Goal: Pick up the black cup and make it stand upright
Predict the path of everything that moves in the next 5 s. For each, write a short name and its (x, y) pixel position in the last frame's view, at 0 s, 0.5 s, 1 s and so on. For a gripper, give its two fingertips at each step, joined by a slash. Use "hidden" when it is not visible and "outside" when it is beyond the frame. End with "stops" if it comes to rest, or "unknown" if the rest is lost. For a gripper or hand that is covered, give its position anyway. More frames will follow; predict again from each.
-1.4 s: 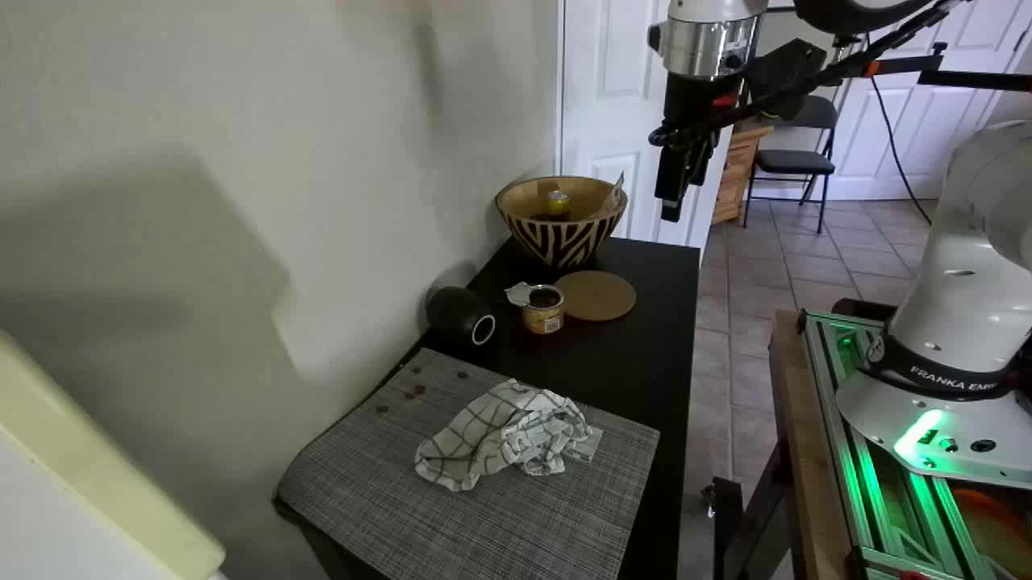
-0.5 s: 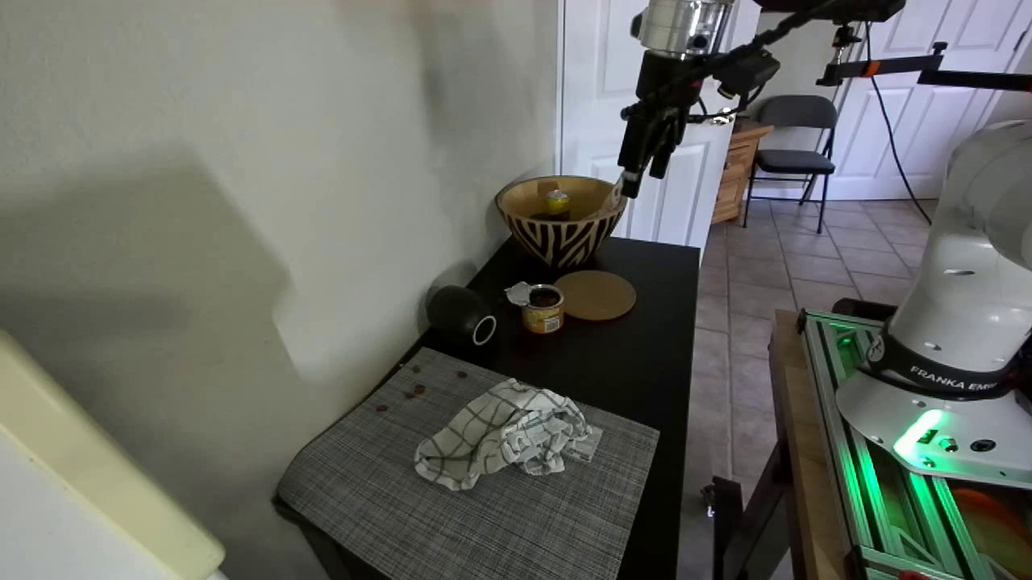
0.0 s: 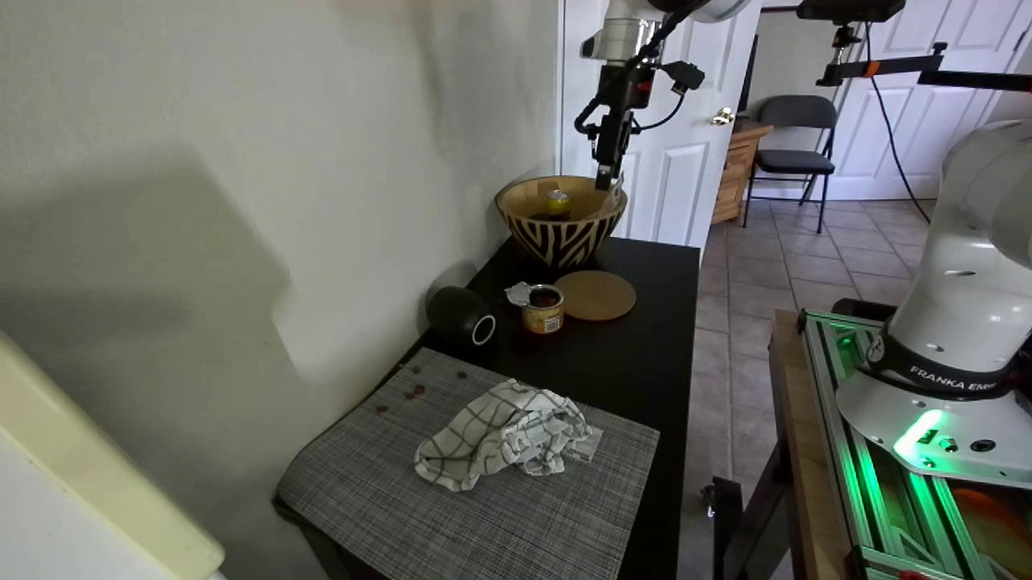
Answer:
gripper: (612, 178)/(604, 190) (596, 179)/(587, 191) (541, 217)/(535, 225) (504, 262)/(501, 269) (494, 260)/(488, 268) (483, 271)/(476, 280) (485, 286)/(483, 299) (469, 275)/(468, 288) (457, 282)/(456, 293) (450, 295)/(452, 302) (477, 303)/(476, 304)

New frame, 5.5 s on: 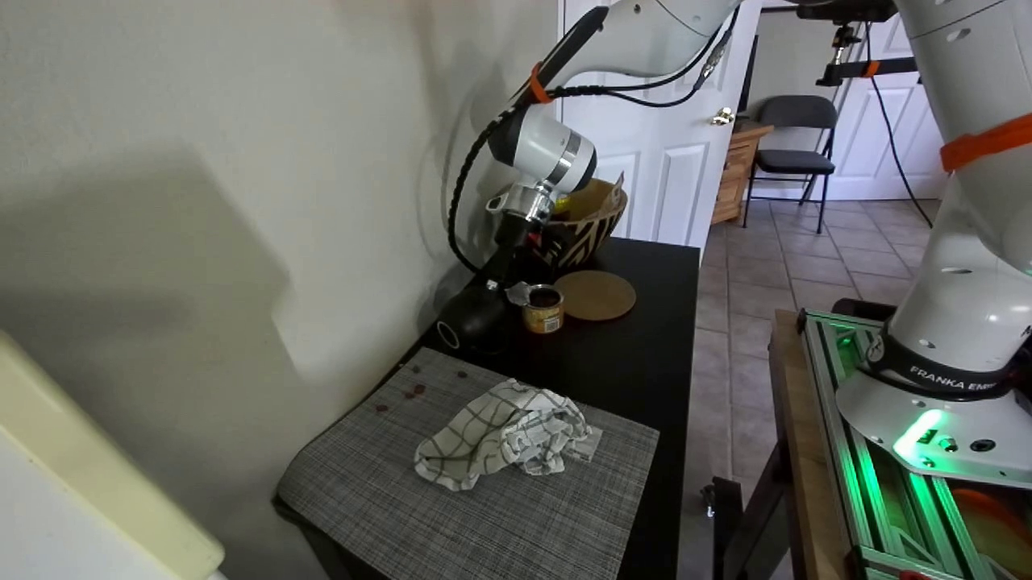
black cup: (472, 319) (469, 319) (462, 325) (455, 331) (472, 325) (491, 317) (506, 311) (511, 310) stops
gray woven placemat: (476, 477) (476, 477) (476, 477) (476, 477) (485, 473) (494, 469) stops
white checkered towel: (505, 433) (505, 433) (505, 433) (505, 433) (512, 428) (520, 423) stops
gripper: (491, 308)/(488, 305) (484, 304)/(480, 304) (470, 315)/(469, 315) (461, 331)/(461, 332) (459, 344)/(460, 347) (490, 334)/(490, 338) (500, 326)/(500, 330) (508, 321)/(507, 324) stops

